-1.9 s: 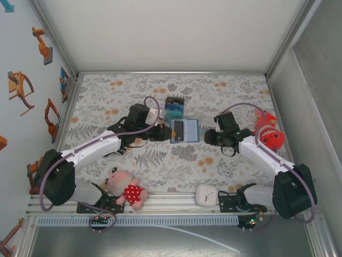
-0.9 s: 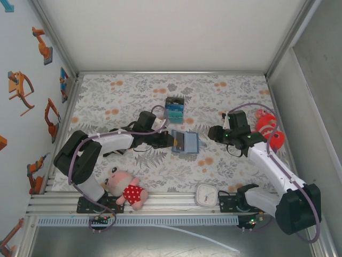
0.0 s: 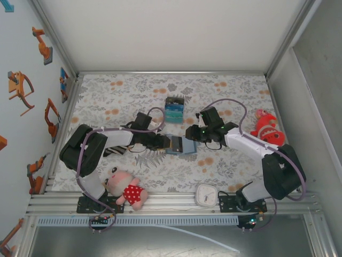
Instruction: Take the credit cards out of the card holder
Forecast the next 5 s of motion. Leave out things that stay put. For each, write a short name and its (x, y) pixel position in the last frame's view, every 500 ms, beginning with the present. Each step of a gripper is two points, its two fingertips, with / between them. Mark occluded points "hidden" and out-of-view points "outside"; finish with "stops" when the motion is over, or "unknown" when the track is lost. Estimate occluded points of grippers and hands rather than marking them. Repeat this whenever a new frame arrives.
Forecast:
robot's left gripper: (168, 148)/(172, 147) (156, 141)/(162, 141) (164, 141)/(169, 141) (166, 144)/(169, 144) stops
robot's right gripper: (188, 135)/(193, 136) (185, 138)/(190, 139) (180, 135)/(184, 136) (177, 143)/(180, 144) (178, 144)/(181, 145) (180, 145)/(183, 146) (180, 144)/(183, 145) (181, 144)/(184, 145) (180, 144)/(182, 145) stops

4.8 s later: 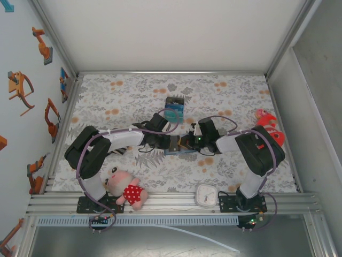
black credit card: (176, 143) (179, 143) (183, 143) (185, 137) (182, 126) (180, 118) (181, 118) (175, 111) (172, 105) (174, 102) (175, 101)
robot's left gripper: (168, 145)/(169, 145) (168, 145)/(169, 145) (167, 145)/(169, 145) (162, 135)/(171, 137) (164, 120)/(172, 120) (176, 116)/(180, 116) (180, 115)/(180, 115) (173, 112)/(173, 112) (169, 102)/(169, 102) (173, 100)/(173, 100) (175, 100)/(175, 100)
robot's right gripper: (180, 143)/(180, 143) (183, 142)/(183, 142) (188, 142)/(188, 142) (190, 138)/(190, 138) (187, 124)/(187, 124) (185, 117)/(185, 117) (186, 117)/(186, 117) (193, 122)/(201, 124) (205, 124)/(219, 127) (207, 122)/(225, 127) (209, 122)/(228, 126)

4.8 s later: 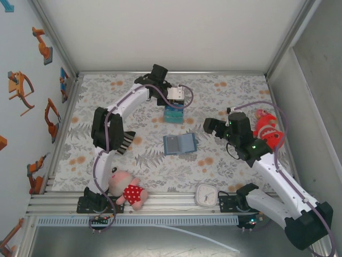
black credit card: (175, 101) (175, 101) (174, 102) (171, 105) stops
teal card tray: (174, 110) (174, 110) (174, 110) (171, 113) stops
robot's left gripper: (175, 100)/(175, 100) (175, 102)/(175, 102) (175, 103)/(175, 103) (171, 107)/(171, 107) (168, 107)/(169, 111) (168, 98)/(169, 106) (148, 92)/(160, 108) (126, 108)/(145, 113) (119, 112)/(137, 110) (119, 113)/(137, 109) (118, 112)/(136, 107)
robot's right gripper: (209, 121)/(227, 126) (210, 121)/(228, 126) (210, 121)/(228, 126) (211, 121)/(228, 126) (209, 122)/(227, 127) (206, 125)/(224, 128) (192, 135)/(205, 134) (169, 145)/(180, 141) (168, 149)/(176, 144) (170, 149)/(178, 144) (174, 146)/(178, 144)

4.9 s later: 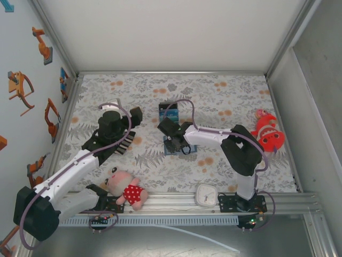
robot's left gripper: (118, 112)/(136, 107) (119, 112)/(137, 107) (132, 110)/(151, 109) (145, 126)/(162, 128) (153, 137)/(166, 140) (156, 140)/(168, 143) stops
robot's right gripper: (173, 147)/(177, 144) (179, 143)/(182, 142) (191, 141)/(194, 140) (199, 134)/(205, 134) (183, 136)/(187, 136) (180, 140)/(182, 140) (180, 141)/(182, 141) (180, 142)/(182, 143) (178, 142)/(180, 143) (179, 141)/(179, 141) (182, 140)/(182, 140)

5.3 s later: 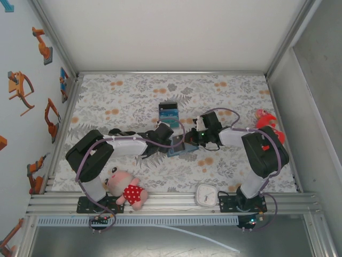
black credit card: (178, 143) (179, 143) (180, 143) (182, 142) (182, 142) (184, 141) (185, 140) (189, 132) (189, 129) (187, 130) (185, 132)
robot's left gripper: (155, 138)/(167, 143) (158, 135)/(172, 141) (161, 134)/(176, 140) (160, 133)/(174, 140) (161, 134)/(174, 140) (161, 134)/(174, 140) (158, 131)/(172, 138) (152, 118)/(170, 122) (149, 109)/(168, 112) (168, 106)/(178, 116) (179, 129)/(181, 133)
robot's right gripper: (184, 141)/(184, 141) (185, 141)/(185, 141) (185, 141)/(185, 141) (187, 139)/(187, 139) (183, 138)/(185, 139) (183, 139)/(183, 139) (189, 136)/(189, 136) (194, 127)/(194, 127) (193, 123)/(193, 123) (189, 124)/(189, 124) (185, 130)/(185, 130)

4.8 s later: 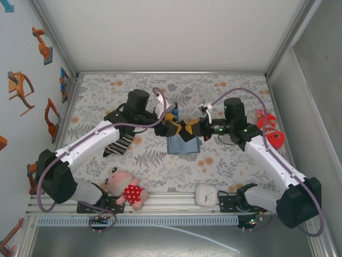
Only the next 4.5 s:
black credit card: (186, 131) (184, 134) (174, 123) (175, 114) (176, 117) (177, 124) (178, 128) (178, 128) (178, 128) (173, 120)
robot's left gripper: (177, 121)/(181, 129) (181, 133)/(181, 133) (170, 123)/(170, 123) (171, 114)/(171, 114) (170, 114)/(172, 116) (167, 110)/(174, 120) (176, 128)/(177, 132) (173, 121)/(177, 132) (174, 125)/(176, 129) (171, 122)/(171, 122)
robot's right gripper: (187, 127)/(187, 127) (185, 130)/(187, 127) (188, 120)/(194, 117) (178, 120)/(180, 117) (180, 118)/(180, 118) (183, 129)/(183, 129) (182, 132)/(182, 132) (182, 132)/(182, 132) (181, 133)/(181, 133) (184, 128)/(189, 123)

